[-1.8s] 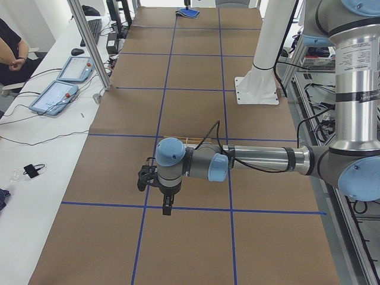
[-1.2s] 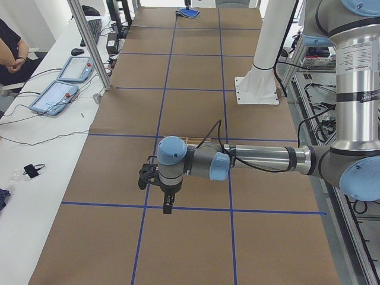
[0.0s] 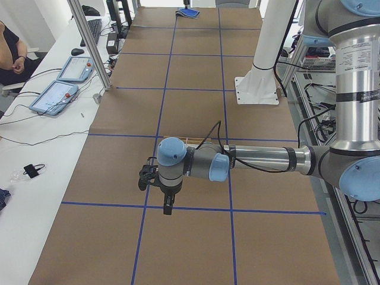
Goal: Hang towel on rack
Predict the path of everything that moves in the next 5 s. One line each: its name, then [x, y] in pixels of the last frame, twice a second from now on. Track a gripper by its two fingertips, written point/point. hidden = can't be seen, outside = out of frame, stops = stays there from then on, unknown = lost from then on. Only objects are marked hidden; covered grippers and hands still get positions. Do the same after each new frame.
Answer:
robot's left gripper: [169, 211]/[172, 190] [167, 208]/[171, 187] [162, 204]/[167, 184] [159, 202]/[164, 181] [159, 200]/[164, 180] [157, 199]/[162, 178] [154, 197]/[160, 177] [152, 195]/[158, 175] [150, 193]/[157, 173] stops
robot's right gripper: [186, 10]/[188, 5] [186, 10]/[188, 5] [184, 9]/[186, 5] [184, 10]/[186, 6] [184, 14]/[184, 8] [180, 13]/[181, 7] [177, 12]/[178, 6] [177, 14]/[178, 8] stops

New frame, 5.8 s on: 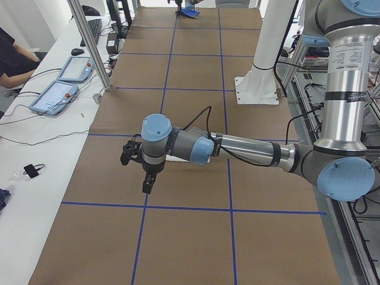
blue towel: [188, 13] [179, 12] [170, 12] [164, 12] [163, 17] [162, 21] [167, 32] [173, 45] [180, 54] [186, 54] [188, 51]
robot's left gripper: [149, 190]/[156, 171] [148, 190]/[155, 170] [149, 189]/[156, 170] [150, 190]/[157, 171] [140, 168]/[145, 149] [140, 125]/[141, 109] [154, 94]/[150, 79] [164, 71]/[160, 57] [169, 61]/[165, 47] [172, 60]/[168, 46] [174, 60]/[170, 46]
robot's right gripper: [180, 14]/[180, 13] [175, 10]/[175, 9] [164, 2]/[164, 2] outside [162, 5]/[162, 5] [162, 8]/[162, 8] [165, 17]/[165, 17] [172, 29]/[172, 29] [181, 38]/[181, 38] [188, 38]/[188, 38] [191, 34]/[191, 34]

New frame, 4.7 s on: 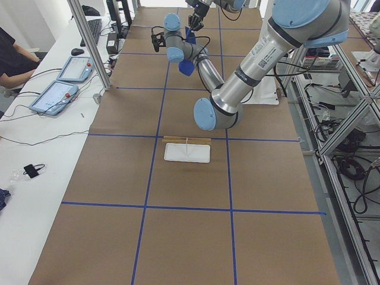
blue towel: [188, 54] [189, 50] [190, 45] [191, 40] [191, 39] [192, 38] [186, 44] [173, 57] [160, 70] [163, 77] [172, 83]
robot's left gripper: [173, 60]/[169, 46] [174, 60]/[170, 47] [174, 62]/[170, 49] [176, 62]/[172, 49] [178, 63]/[174, 52] [179, 62]/[176, 53] [178, 58]/[178, 57] [173, 57]/[173, 56] [164, 58]/[164, 57] [163, 61]/[163, 61] [164, 66]/[164, 66]
robot's right gripper: [190, 37]/[190, 37] [190, 32]/[190, 32] [190, 25]/[190, 25] [192, 22]/[191, 22] [192, 22]/[192, 22] [191, 22]/[191, 22] [191, 22]/[191, 22] [193, 20]/[192, 19] [192, 16]/[187, 12] [183, 14]/[180, 8] [177, 12]/[174, 6]

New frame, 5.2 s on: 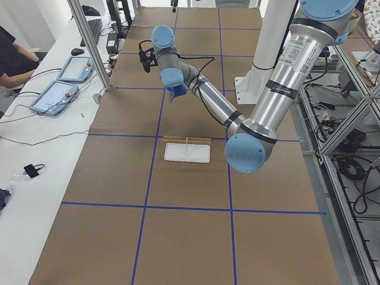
blue towel: [175, 85] [176, 103] [177, 120] [182, 125] [184, 130] [185, 135] [186, 141] [186, 143] stops
robot's left gripper: [166, 70]/[166, 70] [167, 91]/[167, 91] [170, 105]/[170, 105] [174, 110]/[174, 110] [178, 122]/[178, 122] [183, 135]/[183, 135] [185, 147]/[184, 147] [182, 158]/[182, 154] [178, 173]/[175, 156] [168, 182]/[169, 164] [149, 181]/[156, 164]
robot's right gripper: [174, 13]/[172, 7] [171, 15]/[170, 9] [171, 16]/[170, 10] [174, 14]/[172, 9] [178, 14]/[177, 8] [180, 12]/[179, 6] [180, 11]/[179, 5] [180, 10]/[179, 4] [180, 9]/[180, 3] [183, 9]/[184, 3] [188, 7]/[188, 2]

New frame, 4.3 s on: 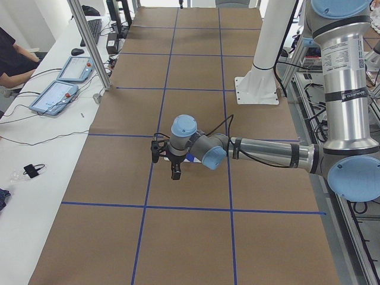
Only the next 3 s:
robot's left gripper: [174, 177]/[172, 159] [157, 183]/[161, 166] [147, 182]/[155, 165] [149, 192]/[156, 174] [158, 196]/[162, 175] [164, 203]/[167, 182] [163, 207]/[166, 186]
robot's right gripper: [181, 9]/[182, 3] [186, 8]/[186, 2] [188, 7]/[189, 2] stops

